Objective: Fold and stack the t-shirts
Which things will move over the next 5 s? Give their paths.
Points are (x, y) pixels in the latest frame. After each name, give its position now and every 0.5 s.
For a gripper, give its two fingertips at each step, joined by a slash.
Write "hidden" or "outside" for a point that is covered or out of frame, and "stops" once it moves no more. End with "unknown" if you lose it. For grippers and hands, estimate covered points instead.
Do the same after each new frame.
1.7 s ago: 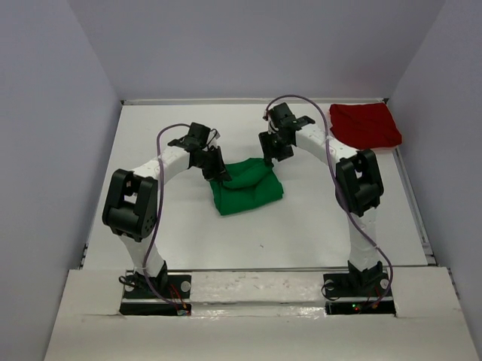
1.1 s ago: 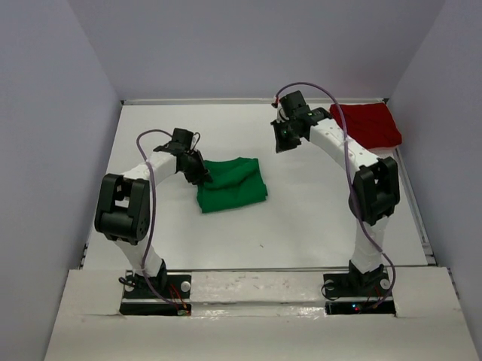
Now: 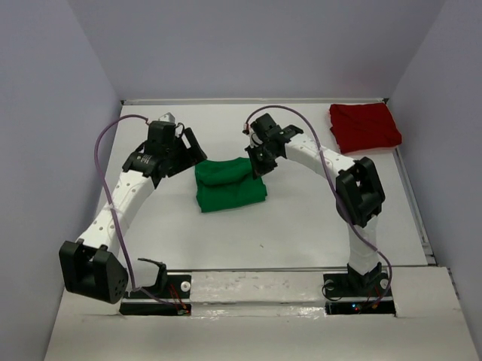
robot's left gripper: (186, 166)/(206, 157) (199, 187)/(218, 179) (222, 201)/(242, 196) (228, 197)/(248, 193) (226, 188)/(247, 184) (221, 181)/(240, 176) (206, 166)/(225, 159) (203, 163)/(206, 162) (181, 176)/(195, 167) (169, 164)/(184, 153) (169, 167)/(185, 157)
robot's right gripper: (253, 179)/(253, 179) (238, 181)/(238, 181) (233, 168)/(233, 168) (231, 170)/(231, 170) (237, 166)/(237, 166) (249, 171)/(249, 171) (253, 185)/(253, 185) (253, 188)/(253, 188) (254, 187)/(254, 187) (243, 168)/(243, 168) (237, 170)/(237, 170)

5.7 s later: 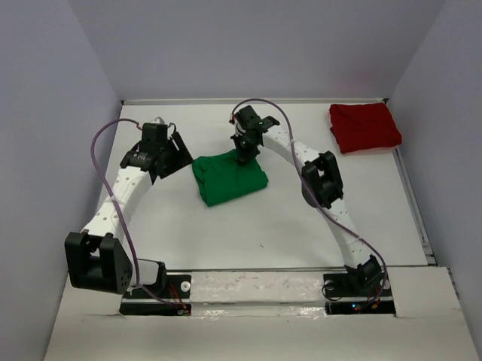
robot's left gripper: (175, 169)/(192, 160) (189, 171)/(205, 164) (192, 172)/(209, 165) (198, 174)/(215, 167) (203, 174)/(220, 168) (211, 167)/(227, 163) (209, 168)/(226, 164) (206, 170)/(222, 166) (195, 149)/(214, 144) (193, 153)/(213, 148) (193, 153)/(214, 148)
robot's right gripper: (241, 164)/(241, 164) (244, 159)/(244, 159) (244, 152)/(244, 152) (247, 155)/(247, 155) (248, 151)/(258, 147) (260, 168)/(275, 164) (265, 170)/(280, 167) (279, 163)/(293, 163) (269, 166)/(281, 167) (263, 167)/(273, 169) (261, 167)/(269, 169)

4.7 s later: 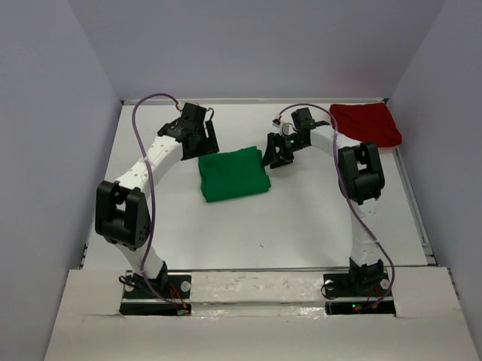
green t-shirt: (234, 174) (234, 174) (232, 175) (229, 176) (225, 176) (231, 172) (243, 164) (260, 155) (277, 148) (291, 141) (308, 130)
robot's left gripper: (194, 156)/(214, 151) (194, 154)/(214, 149) (193, 150)/(214, 145) (191, 144)/(212, 138) (187, 141)/(209, 135) (184, 140)/(206, 134) (183, 141)/(205, 136) (185, 148)/(207, 143) (185, 149)/(207, 144) (186, 152)/(207, 147) (187, 157)/(208, 153)
robot's right gripper: (261, 166)/(269, 167) (260, 167)/(268, 169) (253, 169)/(261, 171) (246, 171)/(254, 173) (248, 175)/(250, 176) (251, 176)/(251, 176) (264, 165)/(265, 165) (282, 147)/(283, 147) (304, 137)/(304, 137) (317, 130)/(318, 130) (327, 116)/(327, 116)

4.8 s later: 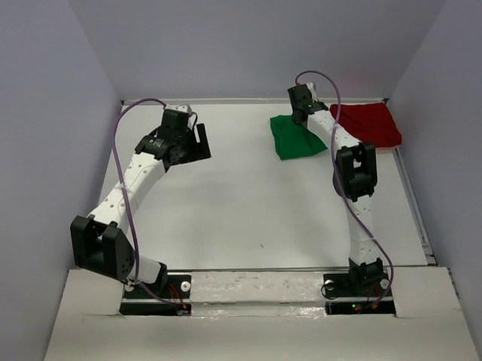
green t-shirt: (297, 136) (322, 123) (333, 120) (340, 120) (347, 118) (353, 115) (352, 121) (353, 127) (361, 127) (364, 127) (366, 127)
robot's left gripper: (188, 158)/(209, 154) (187, 156)/(208, 151) (187, 156)/(208, 152) (187, 155)/(209, 151) (188, 156)/(210, 151) (189, 157)/(210, 153) (189, 156)/(210, 152) (188, 157)/(210, 153) (190, 160)/(211, 156) (193, 163)/(214, 160) (194, 165)/(215, 162)
robot's right gripper: (323, 124)/(323, 124) (337, 107)/(337, 106) (354, 104)/(354, 104) (358, 102)/(358, 102) (359, 104)/(360, 104) (369, 98)/(370, 98) (367, 103)/(367, 103) (370, 108)/(370, 108) (386, 109)/(387, 109) (384, 118)/(384, 118) (390, 117)/(390, 117)

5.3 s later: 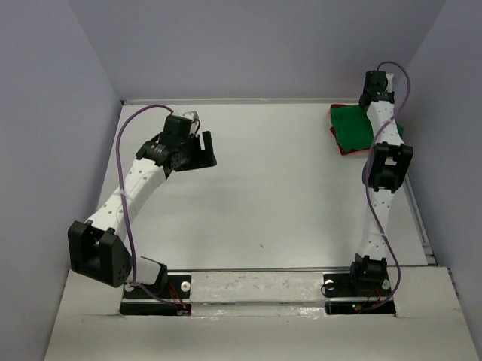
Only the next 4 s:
robot's left gripper: (195, 165)/(216, 162) (196, 168)/(217, 165) (209, 170)/(232, 168) (207, 170)/(230, 168) (206, 170)/(229, 169) (204, 173)/(227, 171) (201, 160)/(223, 157) (197, 152)/(220, 148) (182, 154)/(210, 151)
robot's right gripper: (387, 119)/(393, 119) (380, 112)/(403, 113) (382, 112)/(382, 112) (389, 111)/(389, 111) (396, 123)/(396, 123) (394, 112)/(394, 112) (366, 86)/(366, 86) (308, 126)/(326, 127) (298, 141)/(316, 141)

